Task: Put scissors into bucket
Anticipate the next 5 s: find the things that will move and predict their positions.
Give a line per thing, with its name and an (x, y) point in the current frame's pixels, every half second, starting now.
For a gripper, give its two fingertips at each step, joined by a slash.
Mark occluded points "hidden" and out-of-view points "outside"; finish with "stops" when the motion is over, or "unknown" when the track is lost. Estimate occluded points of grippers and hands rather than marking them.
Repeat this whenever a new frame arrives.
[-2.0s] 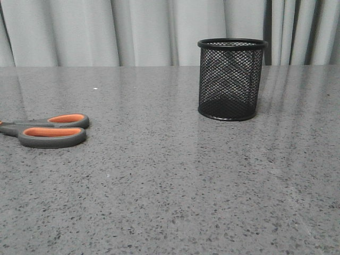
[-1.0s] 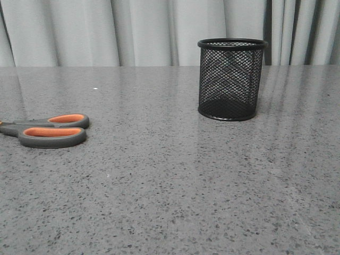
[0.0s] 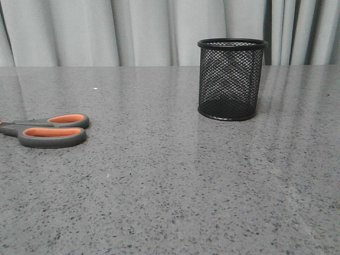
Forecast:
grey and orange scissors: (38, 130) (38, 130) (38, 130) (38, 130) (38, 130) (38, 130) (38, 130) (38, 130) (38, 130) (38, 131) (39, 109)
robot's left gripper: outside outside outside outside outside outside outside outside (5, 112)/outside (11, 119)/outside (7, 127)/outside

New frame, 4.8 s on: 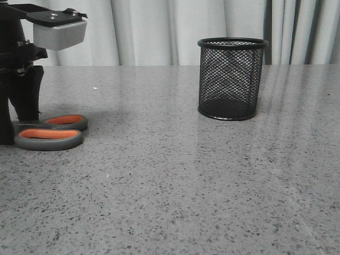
grey and orange scissors: (37, 132) (42, 75) (45, 30) hidden hidden hidden hidden hidden hidden (260, 8) (258, 25)
robot's left gripper: (12, 124)/outside (5, 126)/outside outside outside outside outside stops

